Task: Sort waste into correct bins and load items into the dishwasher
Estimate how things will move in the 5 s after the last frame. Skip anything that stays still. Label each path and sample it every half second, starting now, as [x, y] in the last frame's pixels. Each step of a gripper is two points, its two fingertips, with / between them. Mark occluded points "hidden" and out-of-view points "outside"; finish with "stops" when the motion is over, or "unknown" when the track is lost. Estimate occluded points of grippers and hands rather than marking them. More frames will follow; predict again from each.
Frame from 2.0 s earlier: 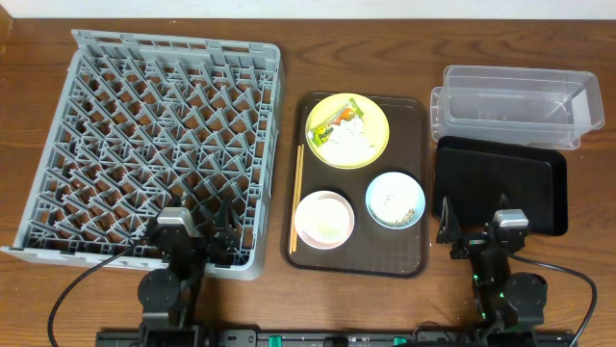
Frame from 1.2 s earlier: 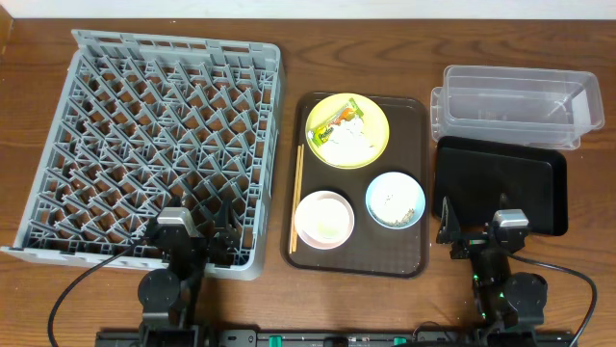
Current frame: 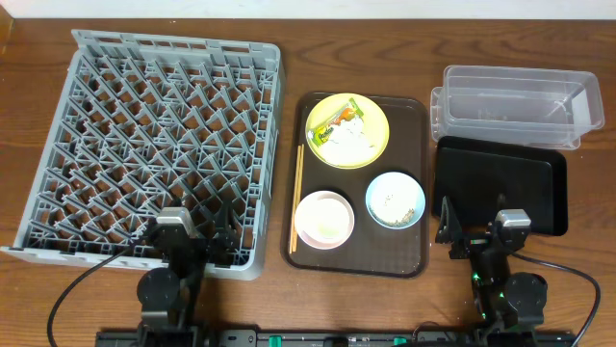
crumpled white napkin: [347, 140] [347, 140] [347, 140] [352, 134] [378, 103] [403, 72] [466, 60] hidden hidden [502, 117] [502, 117]
right gripper: [445, 198]/[501, 195] [451, 190]/[499, 184] [433, 173]/[443, 148] [389, 119]/[391, 101] [397, 99]/[401, 86] [406, 78]/[411, 70] [456, 71]/[462, 67] [477, 106]/[493, 79] [427, 100]/[435, 71] [329, 118]/[337, 87] [330, 91]/[341, 60]

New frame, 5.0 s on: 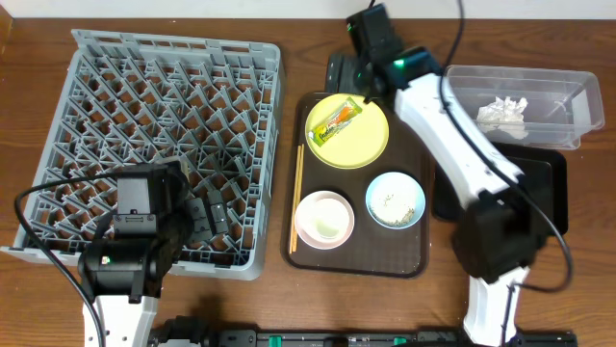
yellow-green snack wrapper: [335, 121] [335, 121] [358, 117] [447, 89] [487, 105] [475, 105] stops
right gripper: [330, 91]/[341, 60] [317, 129]/[335, 112] [349, 117]/[358, 110] [441, 83]/[447, 79] [488, 99]/[494, 89] [459, 112]/[469, 81] [429, 187]/[429, 147] [378, 224]/[369, 179] [376, 218]/[367, 189] [376, 215]/[368, 191] [372, 206]/[371, 199]

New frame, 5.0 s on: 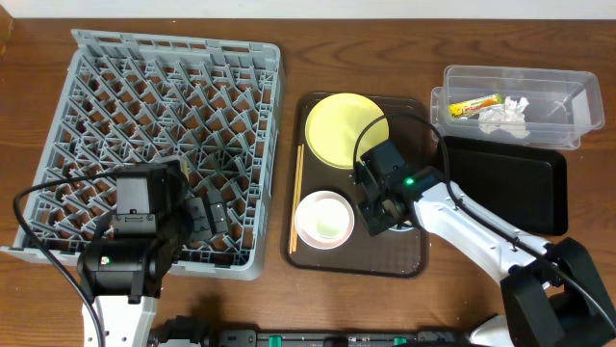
light blue bowl: [397, 201] [398, 200] [424, 160] [463, 172] [463, 173] [481, 164] [505, 163] [501, 162] [510, 161] [504, 160] [438, 118]
rice and food scraps: hidden hidden [426, 170] [471, 185] [475, 195] [475, 194] [483, 193] [490, 194] stops
right gripper: [372, 206]/[371, 199] [373, 204]/[372, 197] [404, 161]/[408, 154] [452, 162]/[457, 157] [463, 162]/[467, 157] [489, 155]/[493, 152] [515, 156]/[519, 152] [512, 154]/[516, 151] [519, 153]/[523, 150] [515, 152]/[518, 148] [439, 123]/[442, 118]

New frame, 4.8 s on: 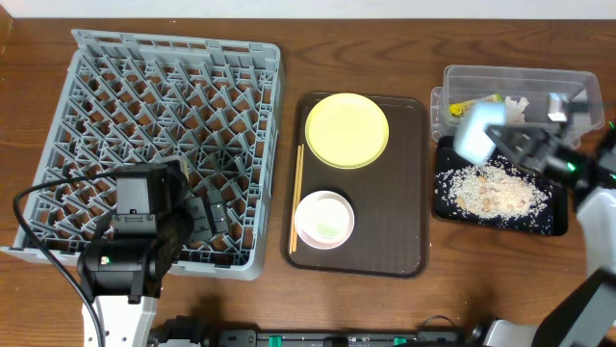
light blue bowl: [478, 131] [377, 99] [360, 119] [355, 130] stops
white cup: [326, 219] [326, 219] [326, 219] [326, 219] [326, 219] [330, 216] [353, 171] [350, 139] [333, 137] [332, 141] [335, 144]
left gripper: [179, 194]/[218, 197] [179, 194]/[218, 197] [179, 194]/[218, 197] [179, 194]/[218, 197] [179, 194]/[218, 197] [179, 194]/[218, 197] [194, 184]/[231, 190] [251, 163]/[272, 165] [315, 150]/[323, 148] [341, 153]/[352, 153] [343, 151]/[353, 151]
right gripper: [485, 132]/[489, 127] [369, 110]/[372, 105] [342, 127]/[342, 120] [339, 143]/[332, 123] [342, 184]/[332, 163] [344, 209]/[336, 195] [367, 169]/[366, 161] [366, 135]/[370, 133] [350, 129]/[355, 132] [351, 128]/[356, 132] [353, 131]/[359, 135]

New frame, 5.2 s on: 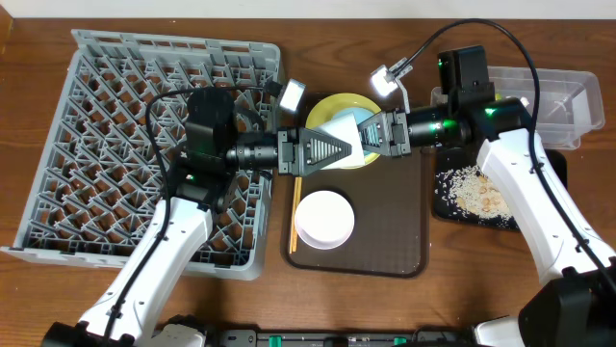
white cup: [336, 144] [341, 145] [309, 142] [209, 164] [164, 200] [167, 215] [173, 218] [178, 213] stops
left gripper: [343, 150]/[352, 149] [345, 154]/[353, 154] [316, 150]/[322, 150] [212, 174]/[224, 167] [163, 212]/[183, 197] [158, 229]/[191, 205] [160, 232]/[195, 207] [156, 238]/[200, 203] [159, 221]/[203, 194] [210, 161]/[242, 173] [315, 167]/[334, 205]
right gripper: [354, 131]/[360, 136] [355, 131]/[362, 138] [361, 149]/[368, 147] [407, 166]/[411, 150] [449, 171]/[450, 137] [449, 172]/[450, 138] [450, 173]/[451, 138] [450, 173]/[451, 139] [451, 174]/[453, 139] [459, 170]/[464, 134] [480, 174]/[489, 134]

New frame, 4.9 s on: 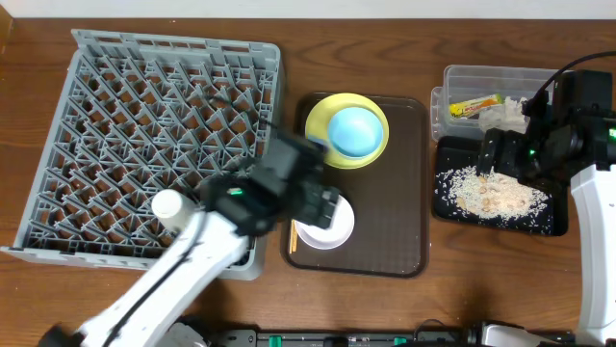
pale pink bowl: [324, 220] [324, 220] [324, 220] [325, 207] [312, 182] [247, 142] [208, 120] [195, 126] [187, 141] [180, 147] [180, 147]
left gripper: [313, 162]/[333, 202] [323, 187]/[340, 214] [333, 212]/[347, 227] [340, 211]/[351, 219] [330, 186]/[337, 191] [254, 139]/[261, 138] [203, 112]/[209, 108] [184, 117]/[189, 113] [166, 134]/[167, 126] [160, 138]/[176, 113] [249, 131]/[267, 129]

